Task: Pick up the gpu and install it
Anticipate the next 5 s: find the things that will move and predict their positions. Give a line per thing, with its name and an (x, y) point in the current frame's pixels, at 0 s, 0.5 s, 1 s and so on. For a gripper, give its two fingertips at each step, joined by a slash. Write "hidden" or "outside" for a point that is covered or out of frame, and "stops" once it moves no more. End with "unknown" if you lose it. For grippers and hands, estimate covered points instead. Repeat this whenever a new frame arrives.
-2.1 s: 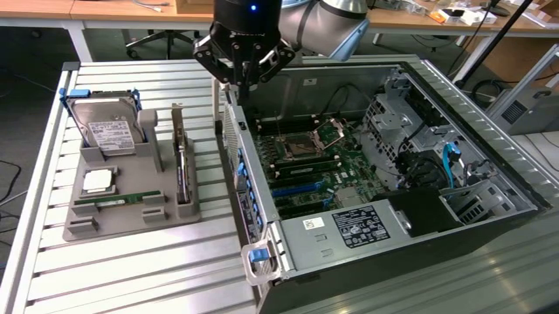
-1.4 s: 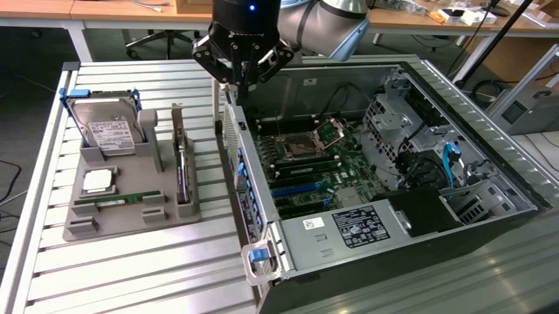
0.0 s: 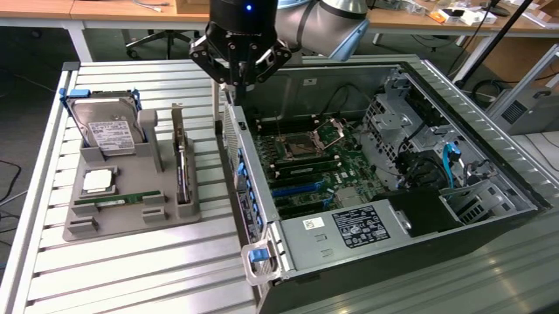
gripper: (239, 99)/(239, 99) (238, 99)/(238, 99) (237, 99)/(236, 100) (232, 100)/(232, 100) (228, 100)/(227, 100) (225, 101)/(224, 101) (223, 101)/(222, 101) (220, 101)/(219, 101) (218, 101)/(217, 101) stops

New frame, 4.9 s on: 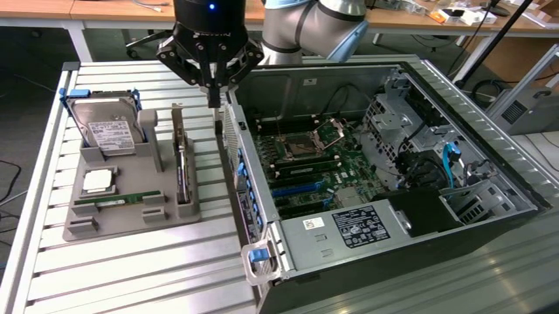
gripper: (214, 101)/(214, 101) (213, 102)/(213, 102) (212, 102)/(211, 102) (210, 102)/(209, 102) (208, 102)/(208, 102) (207, 102)/(206, 102) (205, 102)/(204, 102) (203, 102)/(203, 102) (202, 102)/(201, 103) stops

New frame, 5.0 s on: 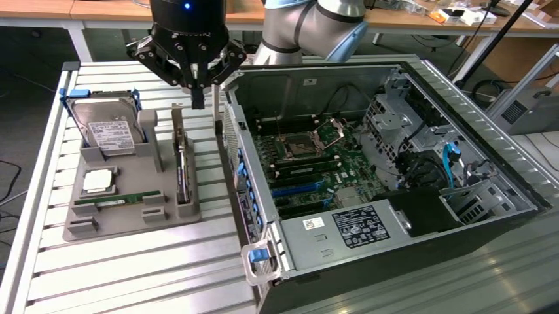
gripper: (198, 103)/(197, 103) (195, 103)/(195, 103) (193, 103)/(193, 103) (191, 103)/(190, 103) (189, 104)/(188, 104) (187, 104)/(186, 104) (185, 104)/(185, 104) (183, 104)/(183, 104) (182, 104)/(181, 104) (180, 104)/(180, 104) (177, 105)/(177, 105)

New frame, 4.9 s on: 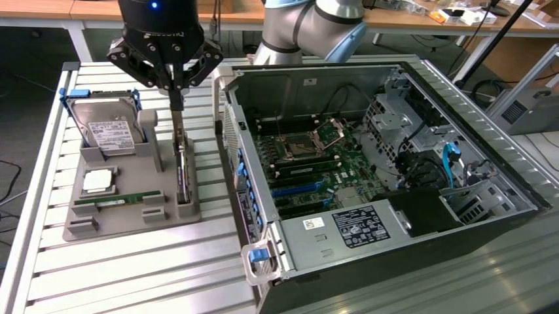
gripper: (178, 105)/(177, 105) (175, 105)/(174, 105) (172, 105)/(171, 105) (170, 105)/(170, 105) (170, 105)/(169, 105) (170, 105)/(169, 105) (173, 105)/(166, 105) (184, 104)/(155, 105) stops

